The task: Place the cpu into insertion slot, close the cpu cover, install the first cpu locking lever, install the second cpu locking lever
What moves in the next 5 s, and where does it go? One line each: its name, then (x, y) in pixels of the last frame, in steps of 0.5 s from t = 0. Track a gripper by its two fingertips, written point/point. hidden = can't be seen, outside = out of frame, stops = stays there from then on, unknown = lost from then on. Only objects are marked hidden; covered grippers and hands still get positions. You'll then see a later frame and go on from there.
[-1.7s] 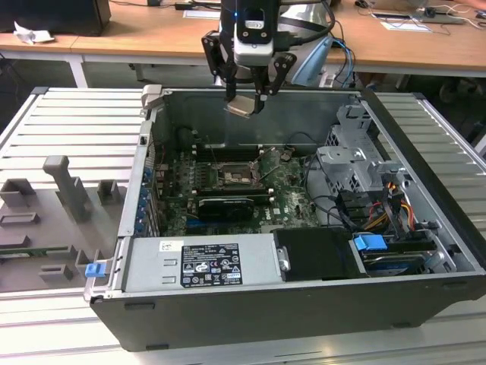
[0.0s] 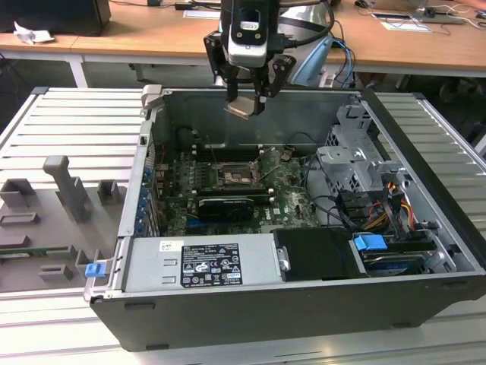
cpu chip: (241, 107) (241, 109) (241, 111) (241, 113) (241, 115) (241, 117) (241, 118) (241, 119) (240, 122) (240, 125) (240, 128)
gripper: (257, 114)/(234, 104) (257, 116)/(236, 105) (257, 118)/(236, 107) (257, 121)/(237, 109) (257, 123)/(238, 111) (256, 126)/(239, 113) (256, 128)/(239, 114) (256, 129)/(239, 116) (256, 132)/(239, 118) (255, 135)/(239, 121) (255, 138)/(239, 124)

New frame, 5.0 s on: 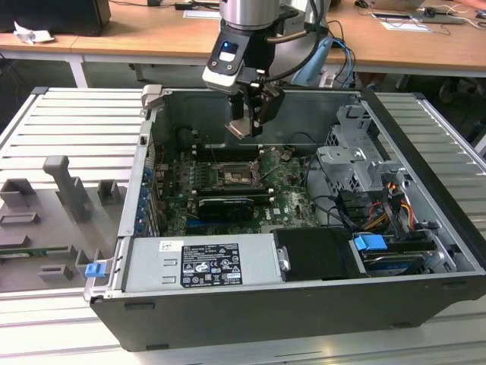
cpu chip: (240, 128) (240, 132) (240, 137) (239, 141) (239, 144) (239, 146) (239, 148) (239, 149) (239, 149) (239, 153) (239, 156)
gripper: (255, 138)/(239, 124) (253, 147)/(242, 132) (253, 151)/(243, 135) (252, 152)/(243, 137) (252, 154)/(243, 139) (252, 157)/(243, 141) (252, 158)/(242, 143) (252, 159)/(242, 144) (251, 160)/(242, 145) (250, 165)/(243, 149) (249, 169)/(244, 152)

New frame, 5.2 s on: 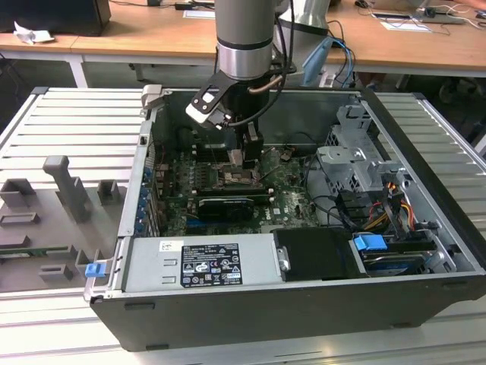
cpu chip: (238, 157) (238, 161) (238, 165) (238, 166) (238, 167) (237, 168) stops
gripper: (249, 170)/(244, 154) (249, 174)/(244, 158) (247, 178)/(243, 162) (247, 179)/(243, 163) (247, 180)/(243, 163) (246, 181)/(243, 164) stops

